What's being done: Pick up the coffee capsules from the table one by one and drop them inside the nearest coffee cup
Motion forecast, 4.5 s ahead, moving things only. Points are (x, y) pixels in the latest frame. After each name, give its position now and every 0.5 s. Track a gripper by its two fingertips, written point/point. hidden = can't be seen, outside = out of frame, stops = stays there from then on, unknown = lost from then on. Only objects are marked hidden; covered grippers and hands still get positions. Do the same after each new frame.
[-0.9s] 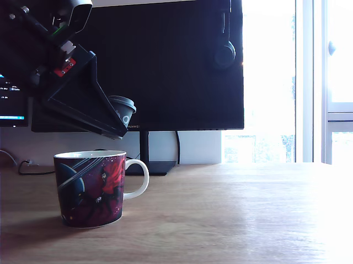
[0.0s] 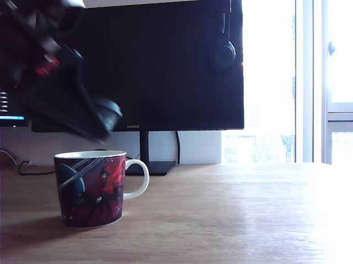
grey coffee capsule: (105, 114) (95, 117) (85, 120) (91, 117) (90, 123) (90, 126) hidden hidden hidden hidden
gripper: (100, 142)/(107, 139) (60, 125)/(67, 123) (66, 149)/(74, 149) (81, 139)/(89, 139) (80, 144)/(87, 144) (75, 148)/(82, 148) (76, 144)/(89, 145) (73, 140)/(97, 141) (101, 91)/(109, 87) (51, 103)/(51, 102)

